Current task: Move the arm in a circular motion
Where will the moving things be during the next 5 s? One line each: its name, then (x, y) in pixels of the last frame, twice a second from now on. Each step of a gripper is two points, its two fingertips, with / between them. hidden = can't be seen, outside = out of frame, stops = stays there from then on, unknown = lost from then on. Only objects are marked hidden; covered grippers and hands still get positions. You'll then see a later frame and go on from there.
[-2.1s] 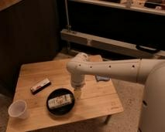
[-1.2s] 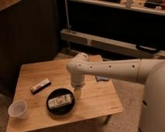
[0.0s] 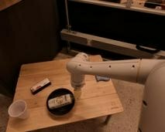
robot's right gripper: (76, 85)/(78, 99) (66, 76)/(70, 88) (61, 57)/(67, 68) (70, 50)/(74, 61) (77, 52)/(81, 63) (86, 58)/(89, 70) (95, 75)/(97, 89) (86, 83)/(91, 98) (65, 80)/(72, 93) (46, 73)/(56, 84) (44, 72)/(54, 82)

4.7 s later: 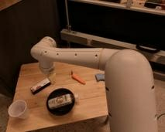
robot's right gripper: (44, 72)/(54, 83) (46, 70)/(56, 81) (63, 62)/(70, 73) (76, 59)/(82, 70) (80, 65)/(84, 77) (75, 77)/(80, 91) (58, 87)/(66, 101) (53, 81)/(61, 95) (59, 64)/(66, 77) (70, 53)/(75, 65) (79, 52)/(83, 63)

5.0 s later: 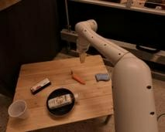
robot's right gripper: (79, 52)/(83, 63) (85, 57)/(88, 68) (89, 70)/(93, 83) (78, 85)/(84, 99) (55, 90)/(65, 103) (53, 81)/(64, 93) (60, 65)/(70, 76) (63, 62)/(72, 73) (72, 59)/(79, 71) (81, 59)/(87, 71) (89, 63)/(93, 75)

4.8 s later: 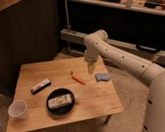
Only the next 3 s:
robot's right gripper: (86, 61)/(91, 73) (95, 68)/(98, 81) (103, 79)/(106, 94) (89, 83)/(95, 98) (64, 82)/(73, 95) (53, 76)/(64, 88) (59, 64)/(66, 76)

